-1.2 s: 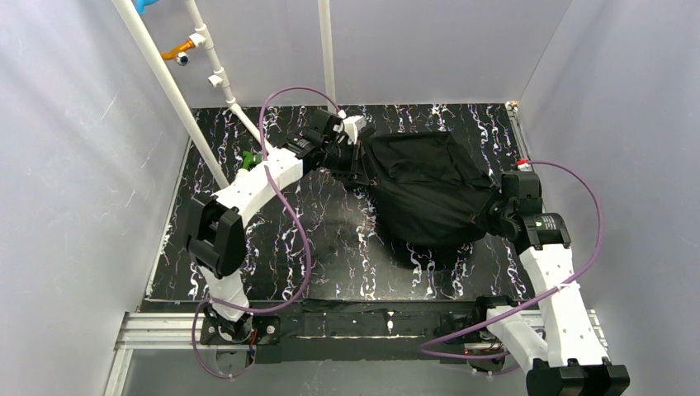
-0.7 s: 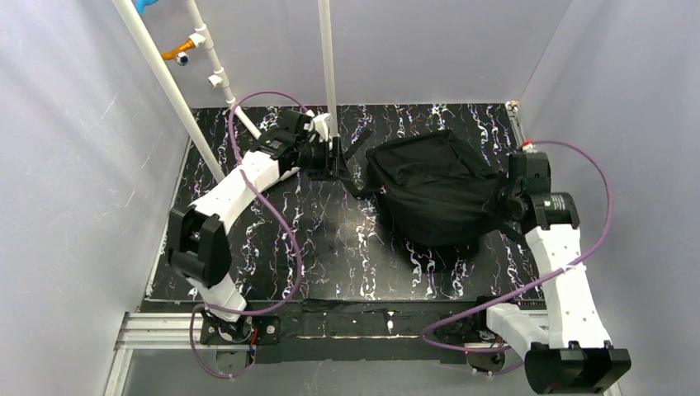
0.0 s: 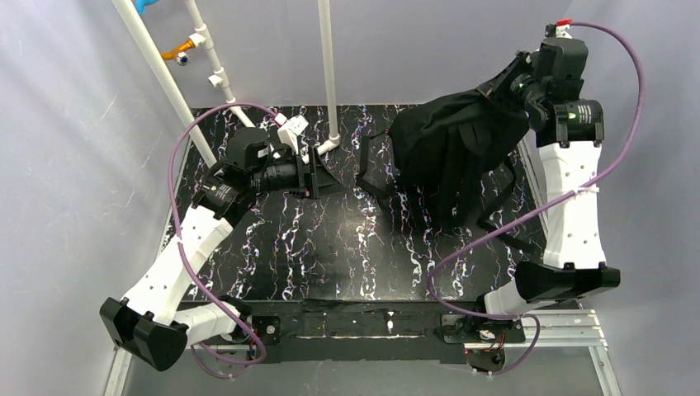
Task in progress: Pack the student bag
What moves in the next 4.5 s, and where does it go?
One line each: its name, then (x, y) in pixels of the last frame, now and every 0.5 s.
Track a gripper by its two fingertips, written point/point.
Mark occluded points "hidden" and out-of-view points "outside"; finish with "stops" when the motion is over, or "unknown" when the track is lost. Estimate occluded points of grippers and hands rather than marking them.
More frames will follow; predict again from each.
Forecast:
black backpack: (456, 149) (469, 128) (467, 124) (457, 131) (444, 140) (424, 161) (422, 158) (420, 154) stops
left gripper: (331, 175)/(345, 189) (331, 175)/(345, 189) (372, 190)/(367, 207) (410, 191)/(393, 210) (409, 173)/(400, 190) (402, 174)/(394, 192) (401, 169)/(395, 190) (404, 156)/(406, 185) (379, 155)/(369, 187) (261, 131)/(285, 163)
right gripper: (485, 89)/(491, 97) (495, 67)/(502, 78) (493, 60)/(502, 73) (479, 64)/(492, 77) (458, 70)/(475, 85) (424, 87)/(444, 104) (414, 91)/(437, 104) (417, 68)/(446, 87) (458, 54)/(473, 80) (527, 72)/(541, 94)

